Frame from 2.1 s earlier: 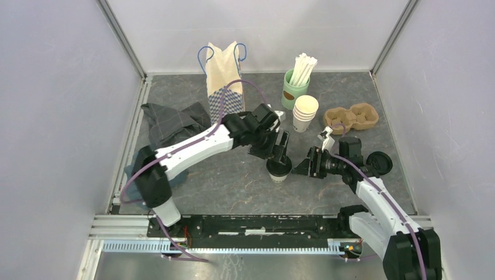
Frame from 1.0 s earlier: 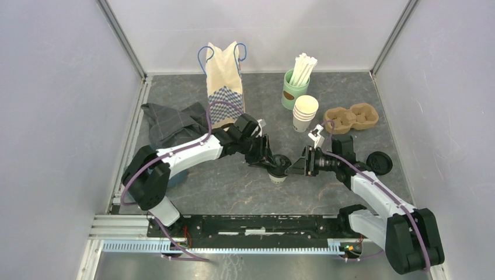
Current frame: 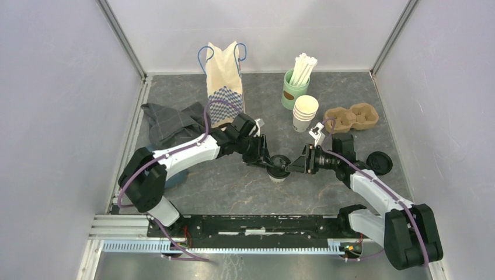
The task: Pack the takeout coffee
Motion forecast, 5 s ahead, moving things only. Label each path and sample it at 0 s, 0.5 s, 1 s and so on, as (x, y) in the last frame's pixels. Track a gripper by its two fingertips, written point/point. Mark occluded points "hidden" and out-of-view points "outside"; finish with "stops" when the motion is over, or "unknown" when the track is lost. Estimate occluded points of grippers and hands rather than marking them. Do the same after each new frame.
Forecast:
white coffee cup with black lid: (279, 168) (279, 168) (281, 167) (289, 164) (300, 159) (300, 159) (300, 159) (306, 152) (312, 146) (314, 144) (316, 143)
robot's left gripper: (265, 166)/(272, 165) (262, 162)/(274, 161) (267, 166)/(276, 165) (284, 158)/(293, 157) (286, 155)/(300, 154) (271, 140)/(290, 141) (258, 151)/(277, 152) (258, 150)/(277, 152) (254, 150)/(273, 151) (250, 147)/(270, 149) (250, 127)/(271, 133)
robot's right gripper: (286, 170)/(289, 169) (285, 169)/(293, 168) (284, 167)/(292, 167) (296, 158)/(304, 160) (302, 152)/(317, 153) (298, 158)/(313, 157) (295, 162)/(312, 158) (298, 157)/(315, 153) (305, 152)/(325, 150) (308, 152)/(327, 150) (316, 96)/(334, 99)

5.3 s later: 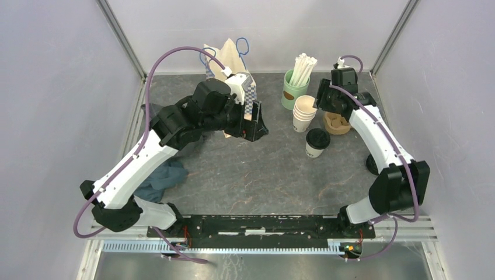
stack of white paper cups: (305, 113) (303, 114) (303, 108) (298, 118) (283, 137) (279, 146) (277, 151) stops
single white paper cup: (306, 109) (304, 110) (303, 104) (299, 114) (284, 134) (279, 143) (277, 148) stops
robot's left gripper: (246, 124)/(267, 131) (239, 124)/(261, 131) (237, 125)/(258, 133) (245, 126)/(265, 133) (254, 142)/(267, 141) (254, 158)/(265, 149) (258, 154)/(266, 146) (257, 155)/(264, 149) (253, 160)/(261, 154) (244, 154)/(259, 149) (248, 156)/(259, 151)
robot's right gripper: (316, 104)/(328, 106) (314, 108)/(318, 109) (316, 102)/(316, 102) (313, 112)/(313, 112) (295, 127)/(295, 127) (290, 135)/(290, 135) (286, 140)/(286, 140) (285, 141)/(285, 141) (286, 137)/(286, 137) (290, 140)/(290, 140) (288, 141)/(288, 141)

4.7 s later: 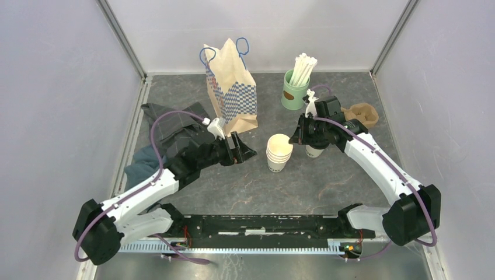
stack of white paper cups: (278, 152) (277, 152) (277, 152) (277, 150) (280, 148) (293, 133) (306, 119) stops
single white paper cup: (279, 149) (278, 148) (278, 147) (278, 144) (281, 143) (294, 129) (305, 119) (296, 142) (287, 165) (282, 177) (282, 177)
robot's left gripper: (241, 155)/(255, 152) (251, 155)/(262, 149) (254, 155)/(265, 149) (252, 156)/(265, 148) (241, 142)/(257, 138) (234, 136)/(251, 133) (232, 131)/(251, 129) (232, 131)/(250, 130) (230, 130)/(249, 129) (235, 125)/(254, 125) (234, 118)/(253, 121)
robot's right gripper: (290, 141)/(290, 141) (287, 140)/(287, 140) (286, 141)/(286, 141) (289, 134)/(289, 134) (292, 137)/(292, 137) (309, 121)/(309, 121) (319, 109)/(319, 109) (324, 95)/(324, 95) (288, 152)/(288, 152) (287, 169)/(291, 166) (343, 132)/(361, 134)

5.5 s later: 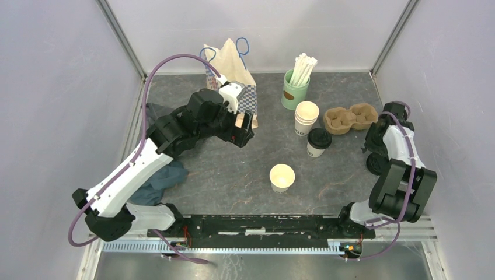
black plastic lid: (379, 162) (379, 162) (379, 162) (379, 162) (379, 162) (371, 146) (323, 105) (284, 116) (276, 132) (281, 162) (281, 162)
robot's left gripper: (231, 122)/(252, 134) (229, 122)/(251, 133) (230, 122)/(251, 133) (230, 122)/(251, 133) (232, 124)/(253, 135) (236, 121)/(256, 133) (240, 114)/(261, 119) (248, 119)/(263, 110) (253, 127)/(261, 113) (248, 135)/(261, 125) (258, 157)/(268, 156)
robot's right gripper: (365, 151)/(373, 155) (366, 160)/(371, 162) (369, 159)/(370, 159) (370, 158)/(370, 158) (374, 156)/(374, 156) (372, 137)/(372, 137) (323, 98)/(323, 98) (284, 114)/(284, 114) (273, 114)/(273, 114) (281, 123)/(282, 123) (299, 130)/(309, 127)

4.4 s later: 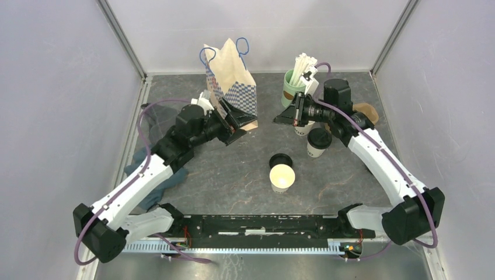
black plastic lid: (281, 162) (281, 162) (281, 162) (281, 162) (275, 139) (263, 86) (262, 78) (257, 82) stops
robot's left gripper: (246, 131)/(256, 118) (257, 153)/(269, 151) (266, 160)/(275, 159) (269, 162)/(271, 162) (270, 157)/(270, 157) (253, 92)/(253, 92) (261, 82)/(261, 82) (260, 85)/(260, 85) (261, 88)/(261, 88) stops
robot's right gripper: (273, 120)/(273, 120) (297, 128)/(305, 126) (300, 132)/(310, 129) (300, 133)/(309, 130) (300, 132)/(311, 128) (290, 103)/(308, 93) (276, 96)/(278, 83) (269, 94)/(268, 82) (263, 91)/(264, 79) stops

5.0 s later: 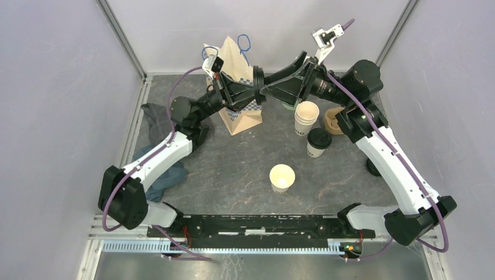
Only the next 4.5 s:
black plastic lid: (258, 85) (267, 107) (285, 148) (282, 171) stops
robot's left gripper: (262, 89)/(262, 89) (258, 102)/(254, 96) (230, 123)/(235, 113) (227, 126)/(234, 117) (227, 126)/(234, 117) (227, 126)/(234, 117) (227, 126)/(234, 117) (227, 126)/(234, 117) (247, 145)/(257, 138) (266, 167)/(270, 166)
robot's right gripper: (261, 89)/(263, 80) (269, 94)/(274, 86) (285, 150)/(299, 140) (276, 180)/(289, 164) (277, 182)/(289, 165) (276, 182)/(288, 165) (276, 183)/(289, 166) (275, 182)/(289, 164) (282, 157)/(299, 146) (298, 174)/(306, 172)

